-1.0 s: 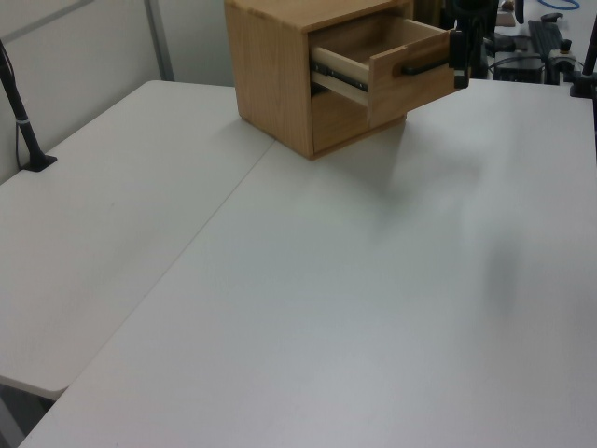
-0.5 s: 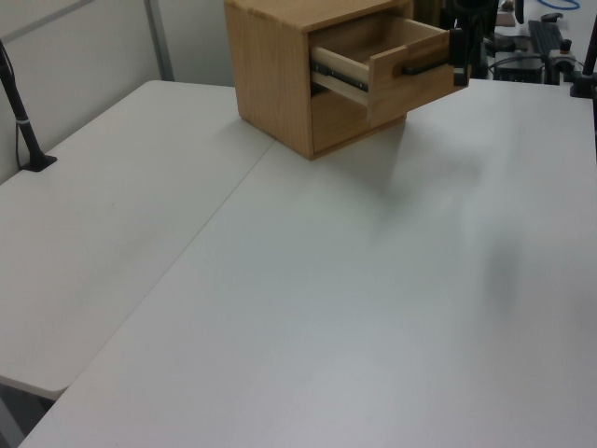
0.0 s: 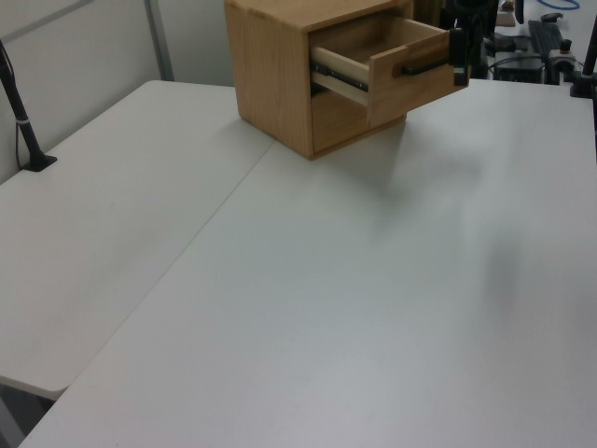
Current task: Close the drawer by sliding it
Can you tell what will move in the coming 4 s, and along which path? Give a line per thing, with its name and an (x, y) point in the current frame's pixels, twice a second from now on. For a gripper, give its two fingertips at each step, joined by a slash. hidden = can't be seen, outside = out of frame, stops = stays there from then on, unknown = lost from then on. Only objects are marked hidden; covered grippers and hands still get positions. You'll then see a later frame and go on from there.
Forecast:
wooden drawer with black handle: (394, 64) (394, 64) (394, 64) (384, 59) (369, 54) (358, 51) stops
gripper: (473, 65)/(461, 85) (475, 77)/(472, 81) (446, 84)/(442, 86) (417, 75)/(413, 76) (386, 66)/(383, 67) (366, 59)/(362, 60) (360, 57)/(355, 57) (379, 58)/(371, 59) (430, 64)/(409, 79)

